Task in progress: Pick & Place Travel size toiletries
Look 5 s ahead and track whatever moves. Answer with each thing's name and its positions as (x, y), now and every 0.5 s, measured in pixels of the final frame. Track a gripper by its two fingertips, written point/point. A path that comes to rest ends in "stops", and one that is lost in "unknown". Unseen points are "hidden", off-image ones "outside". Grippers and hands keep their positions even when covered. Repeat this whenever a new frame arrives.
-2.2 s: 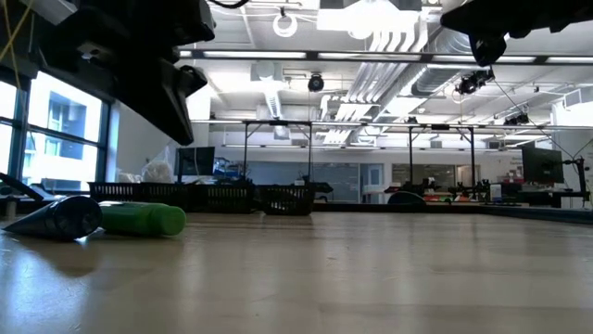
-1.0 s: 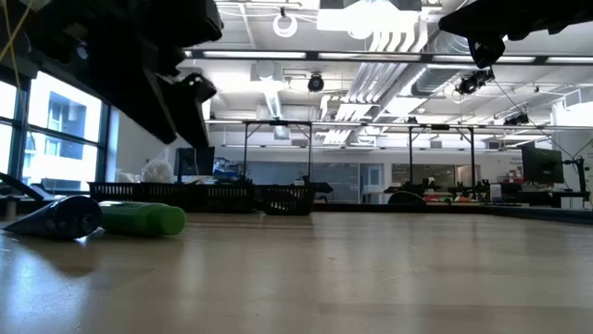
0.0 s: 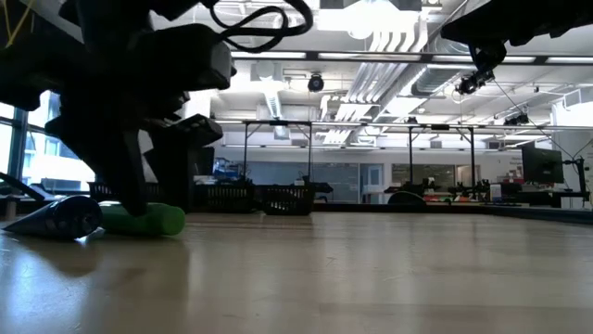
green bottle: (138, 218) (120, 218) (113, 218) (113, 218) (113, 218) (113, 218) (109, 218) (102, 218) (102, 218) (135, 197) (190, 162)
dark blue tube: (58, 219) (56, 220) (56, 220) (51, 220) (47, 220) (46, 220) (43, 220) (37, 219) stops
robot's left gripper: (186, 213)/(144, 214) (180, 229)/(139, 237) (179, 234)/(138, 242) (159, 237)/(114, 246) (139, 241)/(89, 251) (148, 239)/(97, 251) (142, 241)/(104, 250) (135, 243)/(111, 248) (135, 243)/(111, 248) (137, 242)/(113, 247) (212, 168)/(204, 172)
robot's right gripper: (442, 32)/(441, 32) (442, 31)/(441, 32) (442, 32)/(442, 33) (442, 31)/(441, 31) (442, 31)/(441, 32) (440, 36)/(440, 36) (434, 41)/(434, 42) stops

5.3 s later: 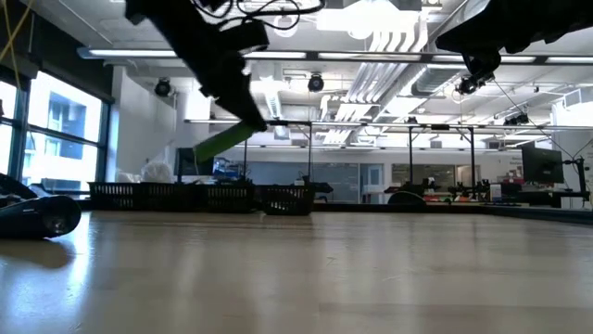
green bottle: (223, 141) (241, 134) (237, 161) (233, 171) (228, 180) stops
robot's left gripper: (261, 130)/(262, 131) (262, 119)/(268, 120) (251, 146)/(258, 147) (245, 154)/(253, 156) (244, 152)/(257, 154) (261, 123)/(263, 123) (245, 150)/(245, 150) (239, 171)/(239, 171) (252, 158)/(252, 158) (245, 183)/(245, 183) (248, 175)/(248, 175)
robot's right gripper: (436, 42)/(436, 42) (437, 46)/(437, 46) (437, 46)/(437, 46) (437, 46)/(437, 47) (437, 46)/(437, 46) (437, 46)/(437, 46) (437, 46)/(437, 46) (437, 46)/(437, 47) (438, 50)/(438, 50) (440, 55)/(440, 55) (440, 57)/(440, 57)

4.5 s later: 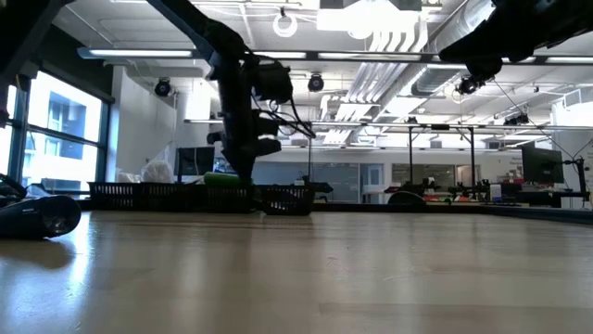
green bottle: (228, 180) (230, 183) (227, 189) (225, 194) stops
robot's left gripper: (245, 183)/(245, 183) (248, 175)/(248, 175) (252, 172)/(252, 172) (277, 159)/(277, 159) (310, 152)/(310, 152) (361, 112)/(361, 112) (359, 92)/(359, 92) (277, 43)/(277, 43) (181, 66)/(181, 66) (160, 95)/(160, 95) (165, 100)/(154, 91)

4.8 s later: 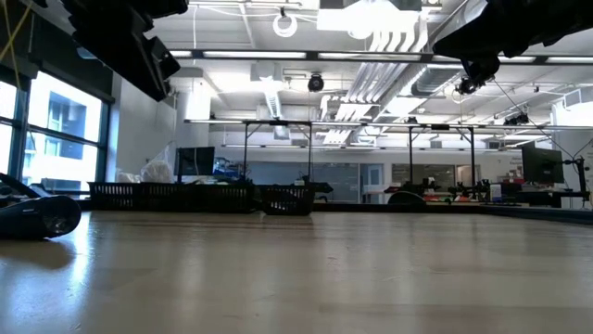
robot's left gripper: (162, 97)/(158, 94) (168, 103)/(147, 86) (175, 106)/(146, 82) (158, 105)/(119, 72) (114, 152)/(50, 128) (95, 198)/(22, 190) (90, 206)/(15, 202) (77, 232)/outside (77, 232)/outside (74, 232)/(5, 237) (65, 233)/(16, 236)

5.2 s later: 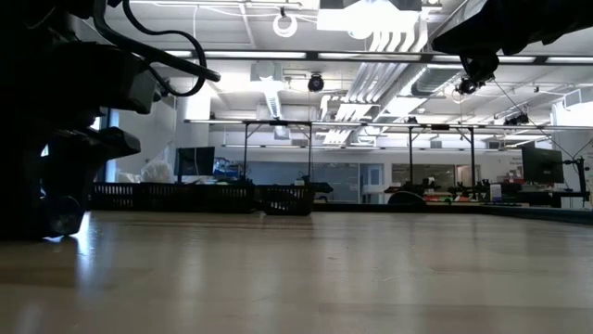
dark blue tube: (35, 218) (35, 218) (33, 217) (95, 165) (188, 149) (257, 132) (282, 123) (288, 145) (292, 177) (288, 193) (285, 196)
robot's left gripper: (62, 233)/(18, 236) (59, 234)/(21, 236) (59, 233)/(21, 235) (133, 165)/(112, 167) (223, 153)/(214, 156) (279, 132)/(283, 132) (289, 102)/(298, 98) (294, 138)/(304, 135) (290, 158)/(301, 155) (288, 155)/(303, 153) (297, 142)/(302, 141)
robot's right gripper: (432, 44)/(432, 45) (432, 44)/(432, 45) (432, 44)/(432, 45) (432, 44)/(432, 45) (433, 46)/(433, 46) (435, 56)/(435, 56) stops

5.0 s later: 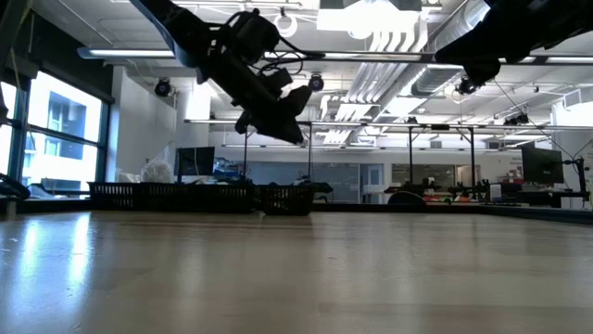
robot's left gripper: (297, 142)/(302, 141) (311, 136)/(311, 136) (316, 129)/(316, 129) (338, 112)/(338, 112) (314, 73)/(314, 72) (241, 55)/(241, 54) (184, 55)/(183, 55) (144, 50)/(143, 49) (116, 41)/(114, 41) (121, 55)/(119, 54) (132, 74)/(130, 74)
robot's right gripper: (436, 57)/(436, 57) (436, 57)/(435, 57) (436, 57)/(436, 57) (436, 57)/(436, 57) (435, 53)/(435, 53) (433, 48)/(433, 48) (433, 48)/(433, 48) (433, 48)/(433, 48) (433, 48)/(433, 48) (433, 48)/(433, 48) (434, 43)/(434, 43)

